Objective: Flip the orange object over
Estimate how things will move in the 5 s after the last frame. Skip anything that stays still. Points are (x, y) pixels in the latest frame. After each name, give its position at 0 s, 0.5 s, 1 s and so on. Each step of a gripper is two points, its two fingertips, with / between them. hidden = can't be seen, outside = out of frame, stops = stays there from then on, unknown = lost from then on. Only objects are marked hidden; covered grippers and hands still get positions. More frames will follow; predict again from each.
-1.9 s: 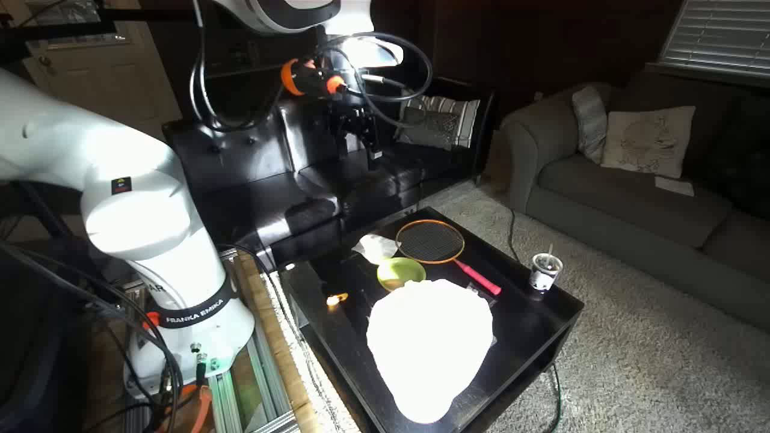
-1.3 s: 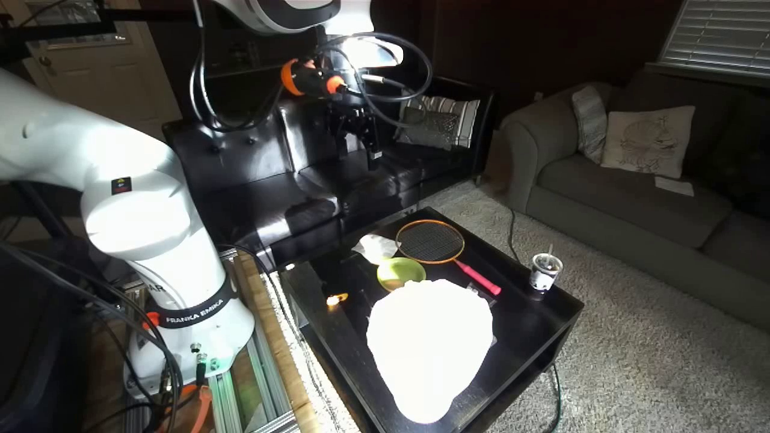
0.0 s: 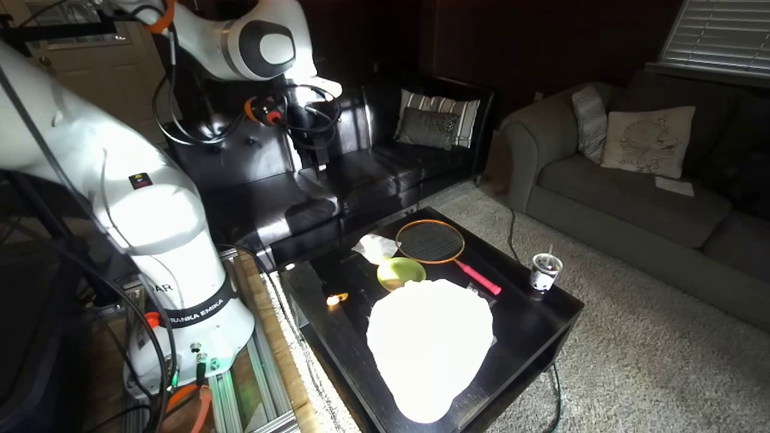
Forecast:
gripper: (324, 178)/(310, 168) (316, 209)/(315, 196) (317, 212)/(316, 199) (311, 218)/(312, 205) (286, 236)/(294, 221) (292, 240)/(301, 224) (291, 242)/(302, 227) (298, 251)/(314, 237) (314, 271)/(332, 259) (320, 281)/(339, 269) (321, 284)/(340, 273)

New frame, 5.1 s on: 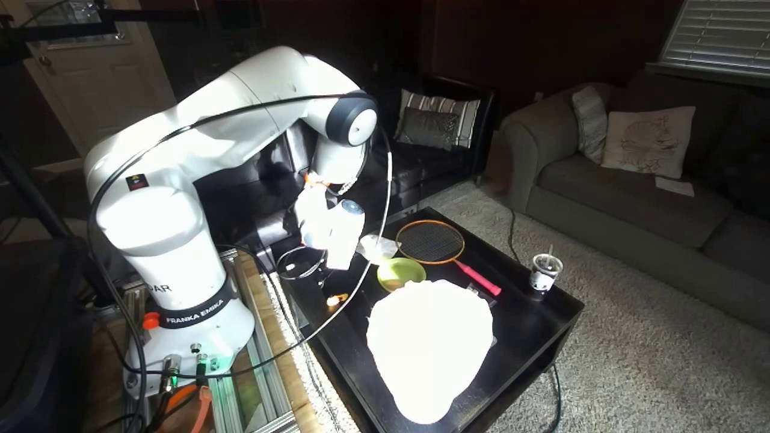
gripper: (322, 286)/(341, 274) (325, 295)/(345, 285) (330, 301)/(351, 291) (331, 303)/(352, 294) (331, 304)/(352, 294) (330, 305)/(351, 295) (330, 303)/(352, 294) (333, 301)/(353, 291) (334, 300)/(355, 291) (337, 298)/(357, 288) (340, 295)/(359, 284)

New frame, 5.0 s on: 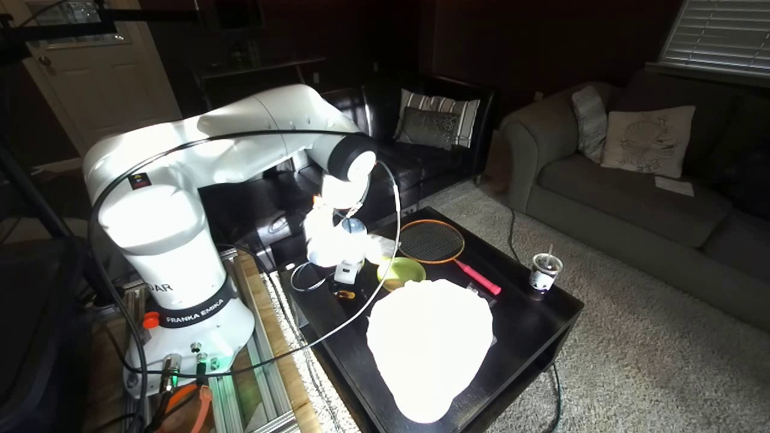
small orange and white object: (345, 295) (351, 294) (356, 293) (358, 293) (359, 292) (349, 294) (336, 297) (323, 300) stops
gripper: (340, 295)/(359, 284) (349, 294)/(368, 282) (353, 293)/(372, 280) (360, 290)/(370, 283) (362, 289)/(366, 286) (348, 291)/(352, 288) (330, 302)/(334, 299) (324, 302)/(326, 300) stops

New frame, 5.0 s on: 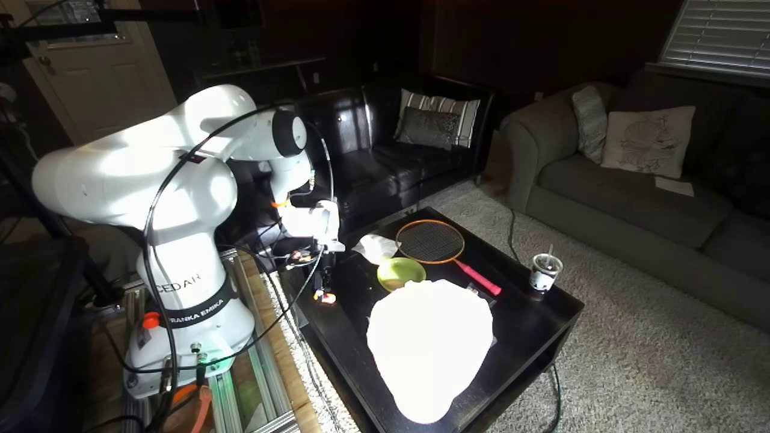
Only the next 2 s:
gripper: (323, 301)/(329, 298) (338, 290)/(345, 280) (351, 286)/(360, 274) (340, 286)/(351, 274) (325, 278)/(338, 266)

